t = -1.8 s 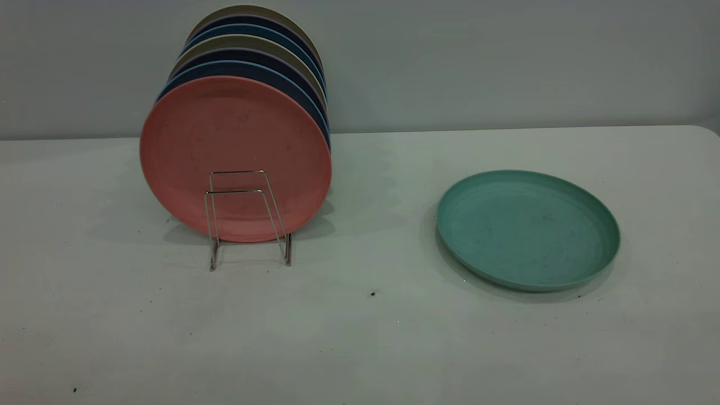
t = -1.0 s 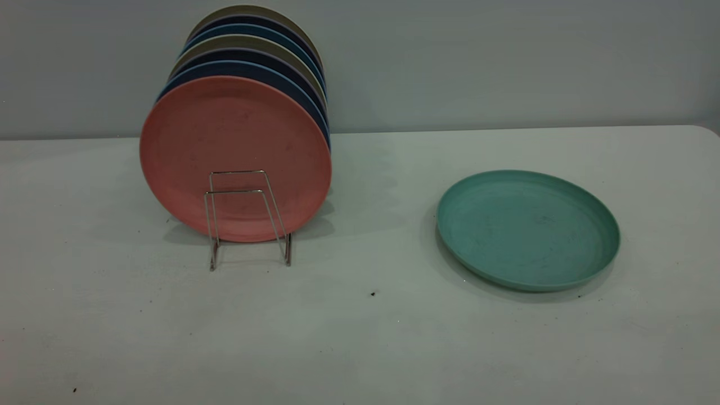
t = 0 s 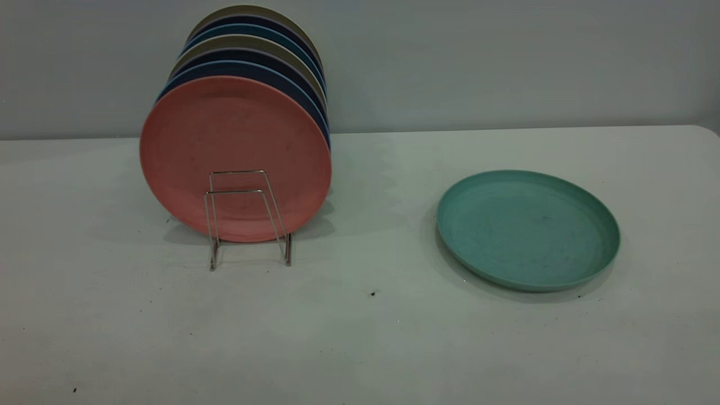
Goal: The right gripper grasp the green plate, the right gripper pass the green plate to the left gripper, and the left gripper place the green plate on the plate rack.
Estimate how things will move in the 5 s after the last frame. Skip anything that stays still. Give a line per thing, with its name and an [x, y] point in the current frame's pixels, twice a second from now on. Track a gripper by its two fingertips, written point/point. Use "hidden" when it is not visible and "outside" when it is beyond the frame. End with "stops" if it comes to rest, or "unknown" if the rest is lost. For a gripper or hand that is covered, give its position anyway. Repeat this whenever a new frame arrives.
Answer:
green plate: [528, 230] [528, 230] [528, 230] [528, 230] [528, 230] [528, 230] [526, 235] [509, 238] [372, 252] [289, 254] [227, 200]
robot's left gripper: outside outside outside outside/[14, 122] outside/[14, 118] outside/[14, 115] outside/[16, 109] [94, 166]/[130, 148] [181, 226]/[212, 210] [217, 249]/[237, 237] [187, 194]/[196, 195]
robot's right gripper: outside outside outside [624, 188]/[649, 203] [605, 216]/[627, 229] [601, 221]/[624, 232] [592, 238]/[600, 242] [581, 221]/[582, 221] [454, 212]/[455, 212] [359, 204]/[363, 205] [413, 150]/[447, 163]

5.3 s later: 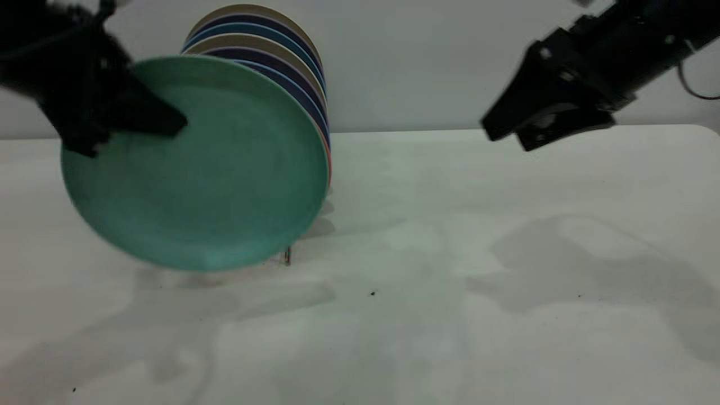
green plate: [195, 162] [186, 79] [178, 70] [192, 128] [207, 158] [232, 178] stops
robot's left gripper: [178, 115]/[181, 125] [174, 18]/[176, 30] [169, 16]/[171, 29] [188, 88]/[189, 99] [191, 87]/[194, 112] [180, 20]/[186, 53] outside outside outside outside outside
robot's right gripper: [486, 131]/[516, 142] [529, 149]/[556, 155] [530, 147]/[558, 152] [531, 147]/[558, 152] [532, 149]/[559, 154] [532, 149]/[560, 155] [686, 85]/outside outside outside outside outside

